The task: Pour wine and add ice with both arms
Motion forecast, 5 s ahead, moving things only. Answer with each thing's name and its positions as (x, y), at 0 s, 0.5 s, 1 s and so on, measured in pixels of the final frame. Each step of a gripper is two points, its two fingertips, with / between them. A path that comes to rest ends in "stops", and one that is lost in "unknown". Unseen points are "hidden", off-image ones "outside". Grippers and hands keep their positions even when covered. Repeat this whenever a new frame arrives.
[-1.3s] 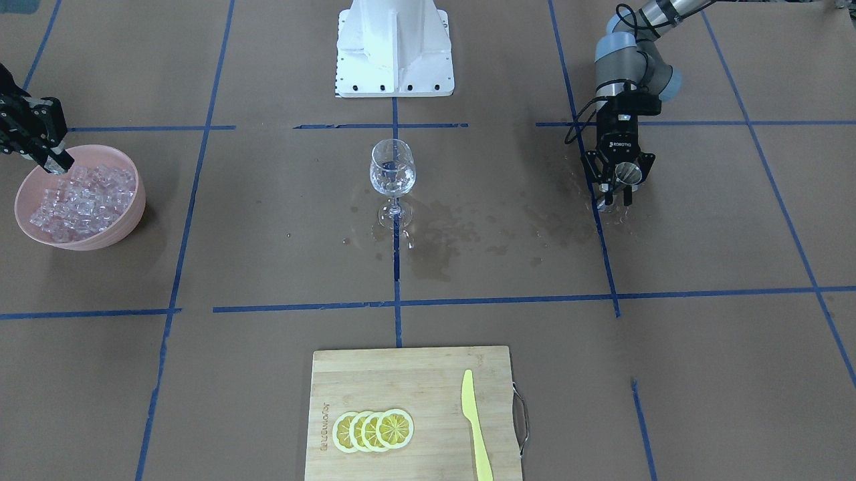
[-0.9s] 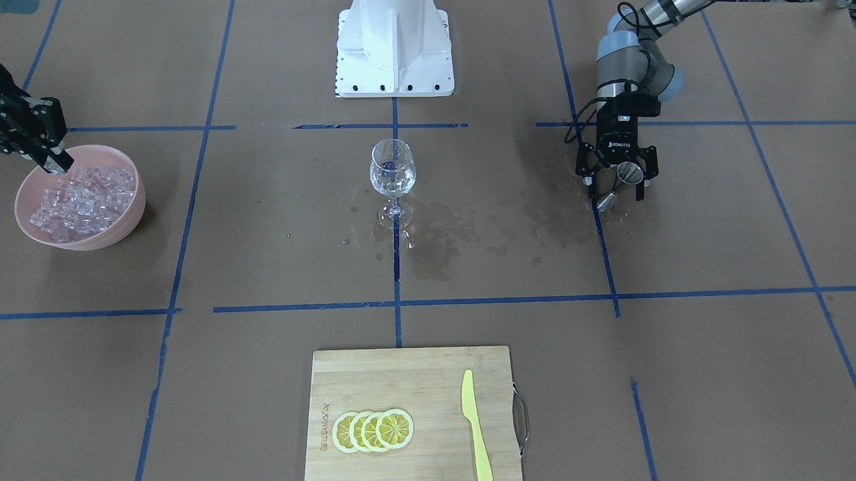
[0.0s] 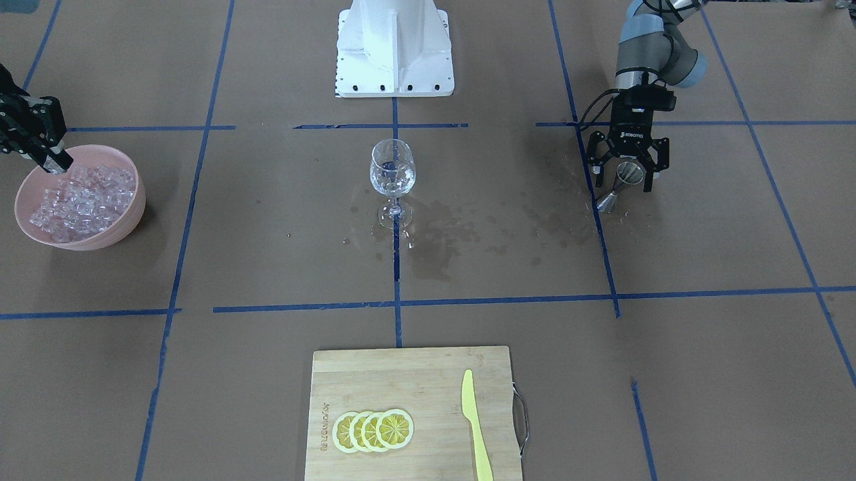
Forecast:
clear ice cube: (56, 164) (71, 152) (87, 140) (103, 129) (130, 128) (157, 126) (182, 124) (204, 121) (225, 119) (281, 115) (337, 128)
robot's left gripper: (645, 192)/(600, 188) (639, 191)/(595, 184) (641, 184)/(598, 177) (648, 175)/(605, 166) (645, 158)/(605, 146) (638, 140)/(600, 126) (633, 126)/(597, 111) (639, 97)/(603, 82) (629, 77)/(592, 63) (625, 59)/(586, 47) (639, 60)/(598, 46)
robot's right gripper: (72, 168)/(59, 171) (72, 167)/(60, 170) (94, 146)/(82, 150) (118, 130)/(107, 135) (133, 126)/(122, 132) (168, 127)/(157, 133) (199, 122)/(188, 129) (214, 122)/(203, 128) (240, 116)/(229, 123) (297, 113)/(285, 119) (367, 128)/(355, 133)

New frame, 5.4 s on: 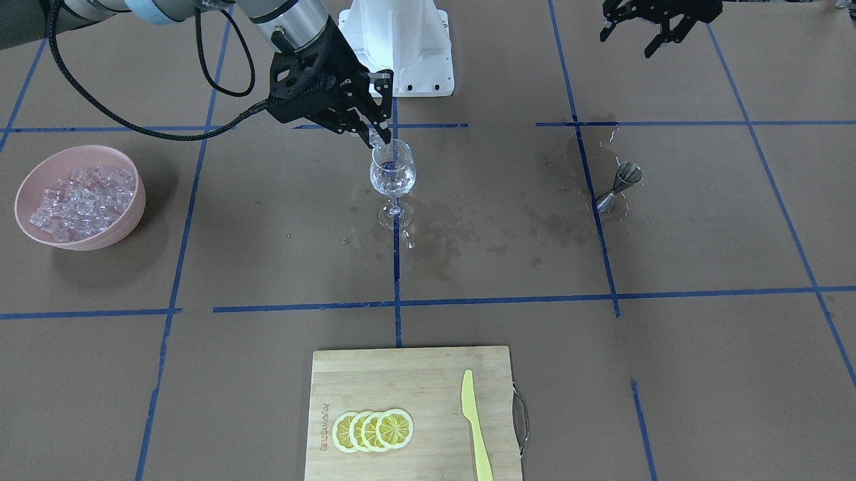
clear ice cube: (379, 138) (386, 143) (389, 146) (389, 146) (392, 180) stops
robot's left gripper: (644, 56)/(602, 41) (652, 48)/(607, 34) (682, 54)/(632, 38) (726, 60)/(669, 46) (773, 66)/(710, 55) (793, 73)/(727, 62) (792, 76)/(728, 63) (789, 86)/(728, 71) (785, 93)/(725, 78) (761, 105)/(701, 92) (778, 93)/(714, 81)
robot's right gripper: (390, 140)/(377, 144) (399, 147)/(387, 150) (402, 147)/(390, 150) (402, 147)/(390, 150) (415, 139)/(374, 151) (414, 128)/(363, 142) (371, 126)/(317, 135) (320, 145)/(264, 152) (298, 157)/(242, 164) stops

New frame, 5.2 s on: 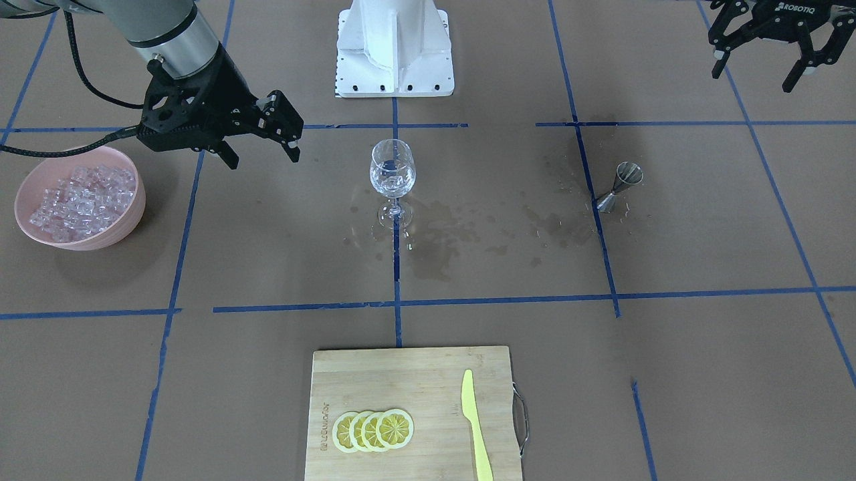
robot's left gripper: (783, 90)/(717, 77) (776, 101)/(713, 93) (774, 108)/(711, 98) (778, 107)/(714, 97) (789, 101)/(723, 92) (816, 98)/(748, 93) (835, 98)/(764, 97) (836, 98)/(765, 97) (835, 98)/(764, 97) stops
robot's right gripper: (298, 159)/(242, 166) (284, 163)/(228, 170) (234, 176)/(174, 185) (214, 173)/(153, 182) (214, 165)/(152, 175) (217, 162)/(154, 172) (212, 163)/(150, 173) (138, 179)/(69, 188) outside outside outside

